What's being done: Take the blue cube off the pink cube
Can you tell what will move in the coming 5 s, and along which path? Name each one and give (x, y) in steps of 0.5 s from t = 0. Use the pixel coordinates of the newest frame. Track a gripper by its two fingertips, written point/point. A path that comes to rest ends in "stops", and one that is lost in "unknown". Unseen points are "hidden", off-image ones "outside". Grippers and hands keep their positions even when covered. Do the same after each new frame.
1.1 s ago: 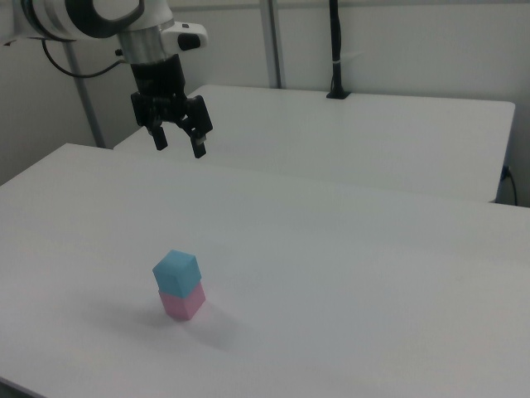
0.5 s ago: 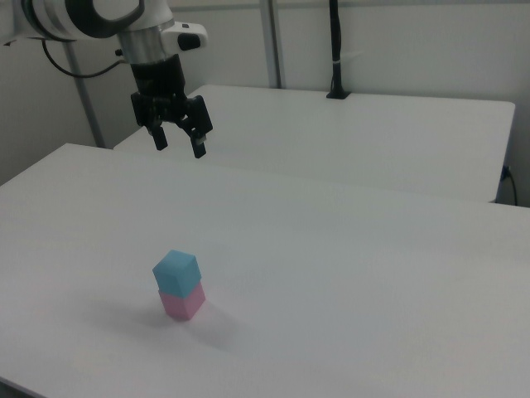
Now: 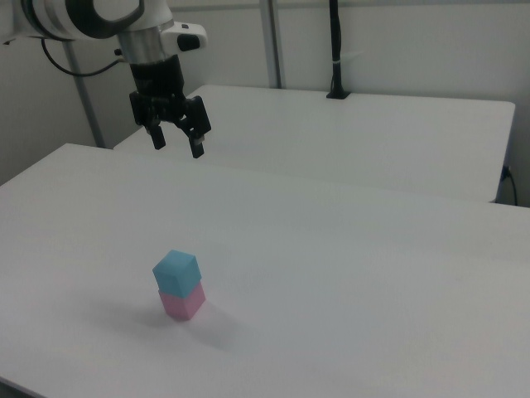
blue cube: (177, 274) (177, 274) (177, 274) (177, 274) (177, 274) (177, 274) (177, 274) (179, 269) (192, 256) (226, 245) (251, 238)
gripper: (198, 156)/(163, 149) (200, 155)/(162, 150) (192, 174)/(148, 173) (189, 218)/(145, 218) (189, 245)/(150, 241) (191, 258)/(154, 252) (190, 265)/(154, 260) (187, 275)/(161, 272) (202, 246)/(177, 243) (242, 227)/(218, 224) (263, 242)/(241, 240)

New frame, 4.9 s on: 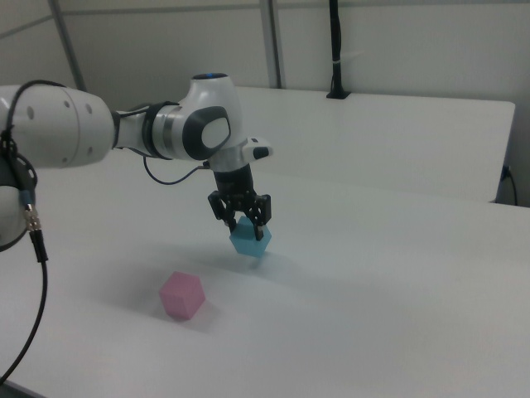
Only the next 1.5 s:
gripper: (260, 240)/(237, 237) (269, 241)/(239, 236) (266, 209)/(235, 202) (213, 160)/(184, 150)

